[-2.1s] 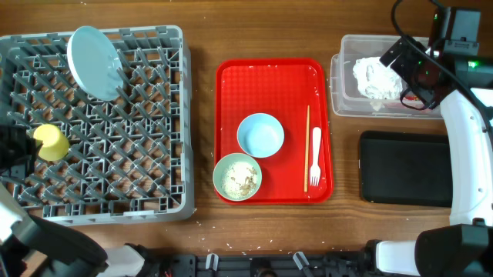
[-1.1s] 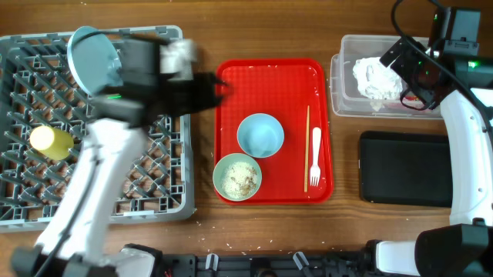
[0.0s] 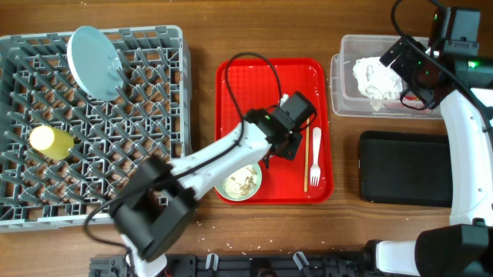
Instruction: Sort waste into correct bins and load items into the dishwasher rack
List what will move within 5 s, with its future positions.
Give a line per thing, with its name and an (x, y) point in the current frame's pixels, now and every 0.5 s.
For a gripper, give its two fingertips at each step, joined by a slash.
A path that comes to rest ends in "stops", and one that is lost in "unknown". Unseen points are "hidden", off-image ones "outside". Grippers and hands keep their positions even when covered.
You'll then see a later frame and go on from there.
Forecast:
light blue bowl: hidden (175, 105) (117, 124) (112, 149) (107, 163) stops
pale green bowl: (237, 177) (237, 177) (237, 177) (237, 177) (237, 177) (237, 177) (237, 177) (237, 177) (237, 177) (238, 176) (253, 162)
robot's left gripper: (282, 143)/(282, 143) (175, 91)/(175, 91) (106, 110)/(106, 110) (89, 139)/(88, 134) (99, 142)/(99, 142) (101, 150)/(101, 150) (242, 153)/(265, 154) (122, 143)/(156, 118) (78, 174)/(93, 133) stops
robot's right gripper: (391, 57)/(422, 86) (391, 57)/(422, 86) (391, 57)/(422, 86) (391, 57)/(422, 86) (391, 57)/(422, 86) (391, 57)/(422, 86) (391, 57)/(422, 86) (391, 57)/(422, 86) (255, 121)/(290, 118) (214, 195)/(230, 181) (230, 186)/(233, 184)

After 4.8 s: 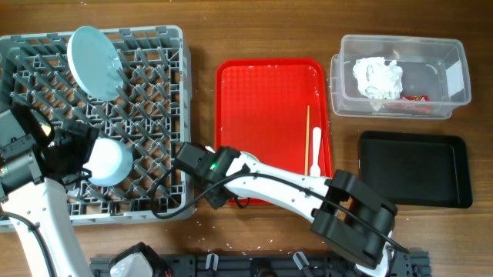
pale green bowl: (240, 175) (273, 142) (387, 141) (428, 138) (421, 134) (412, 136) (389, 146) (326, 143) (263, 140) (238, 140) (238, 141)
rice and food scraps: hidden (275, 145) (389, 142) (430, 149) (420, 161) (414, 168) stops
robot's left gripper: (79, 173)/(93, 133) (79, 174)/(93, 133) (79, 173)/(93, 133) (79, 174)/(93, 133) (79, 173)/(93, 133) (79, 173)/(93, 133) (79, 173)/(93, 133) (79, 173)/(93, 133) (79, 174)/(93, 133) (79, 170)/(93, 130) (232, 127)/(268, 123)
robot's right gripper: (221, 193)/(227, 188) (253, 155)/(254, 154) (386, 106)/(386, 106) (431, 126)/(431, 126) (429, 126)/(429, 126) (438, 119)/(438, 120) (411, 129)/(411, 129) (270, 115)/(270, 115) (216, 142)/(239, 135) (356, 44)/(397, 63) (401, 43)/(439, 69)

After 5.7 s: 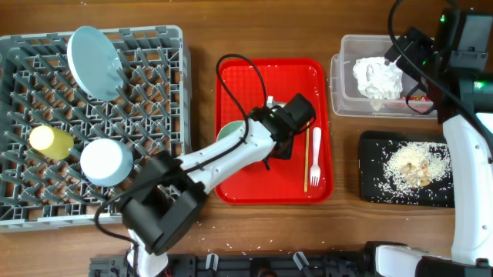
yellow cup: (52, 142) (52, 142) (52, 142) (52, 142) (52, 142) (51, 143) (51, 144) (51, 145) (51, 146) (53, 148) (59, 151)
light blue bowl: (106, 162) (106, 162) (106, 162) (106, 162) (106, 162) (107, 162) (108, 161) (109, 160) (111, 158) (114, 155) (120, 148)
pale green bowl: (239, 143) (239, 143) (236, 128) (190, 89) (163, 75) (163, 84) (158, 91) (153, 99) (151, 95) (149, 92) hidden
light blue plate: (95, 63) (95, 63) (95, 63) (95, 63) (95, 63) (85, 64) (68, 65) (52, 66) (48, 68) (43, 71) (33, 78)
grey dishwasher rack: (92, 127) (92, 127) (92, 127) (92, 127) (92, 127) (91, 127) (90, 127) (89, 128) (88, 128) (85, 129) (79, 130)
robot's left gripper: (262, 143)/(277, 146) (262, 143)/(267, 144) (269, 132)/(269, 132) (194, 61)/(194, 61) (154, 64)/(154, 64) (149, 78)/(149, 78) (121, 87)/(131, 74) (158, 91)/(158, 91) (145, 82)/(145, 82) (138, 81)/(138, 81) (184, 105)/(200, 97)

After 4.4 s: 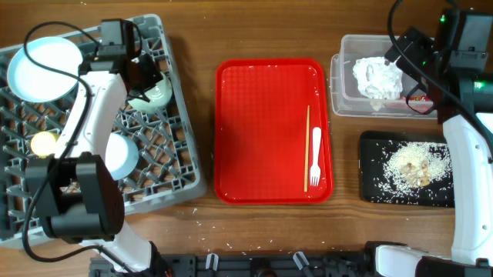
yellow cup: (52, 147) (57, 150) (59, 151) (57, 152) (49, 144) (49, 143) (49, 143) (48, 141) stops
light blue bowl: (112, 156) (119, 150) hidden (118, 149) (106, 159) (106, 160) (105, 160) (101, 162) (97, 165) stops
pale green bowl: (149, 92) hidden (138, 78) (139, 79) (150, 96) (153, 99) (153, 100) (153, 106) (153, 111) stops
light blue plate: (45, 69) (36, 77) (33, 78) (34, 77) (52, 65) (53, 64) (54, 63) (59, 62) (65, 60) stops
robot's left gripper: (150, 81)/(150, 81) (161, 97)/(176, 87) (185, 121)/(199, 114) (194, 124)/(196, 123) (171, 173)/(193, 166) (170, 73)/(192, 63) (161, 50)/(161, 50) (178, 68)/(178, 68) (110, 52)/(127, 40) (83, 65)/(111, 58) (93, 68)/(104, 68)

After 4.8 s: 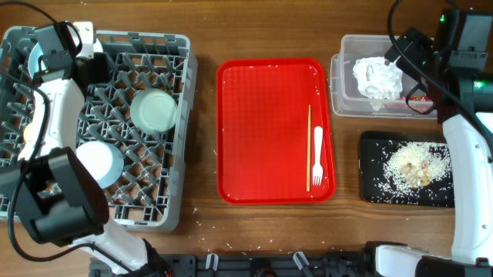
light blue plate: (65, 60) (65, 60) (61, 70) (70, 77) (89, 81) (106, 85) stops
robot's left gripper: (90, 64)/(102, 64) (95, 70)/(103, 70) (100, 73)/(102, 73) (96, 36)/(96, 36) (134, 62)/(134, 62) (88, 69)/(103, 58) (137, 88)/(162, 75) (36, 145)/(52, 102) stops
robot's right gripper: (401, 43)/(439, 69) (401, 43)/(439, 69) (401, 43)/(439, 69) (401, 43)/(439, 69) (401, 43)/(439, 69) (401, 43)/(439, 69) (401, 43)/(439, 69) (396, 39)/(426, 71) (285, 148)/(308, 150) (294, 145)/(314, 145) (303, 152)/(303, 152)

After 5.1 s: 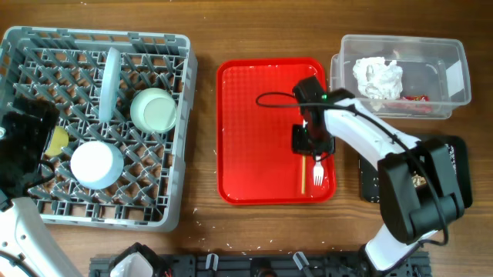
wooden chopstick: (304, 151) (187, 87) (176, 120) hidden (177, 115) stops
white plastic fork: (318, 156) (318, 156) (318, 156) (318, 156) (318, 156) hidden (318, 156) (318, 156) (316, 154) (302, 137) (287, 121)
robot's right gripper: (304, 153)/(304, 153) (167, 103)/(168, 103) (159, 125)/(164, 126) (232, 59)/(232, 59) (173, 83)/(173, 83) (183, 76)/(184, 76) (179, 87)/(180, 87) (251, 87)/(275, 91) (302, 167)/(329, 171) (302, 173)/(311, 174) (282, 141)/(290, 142)

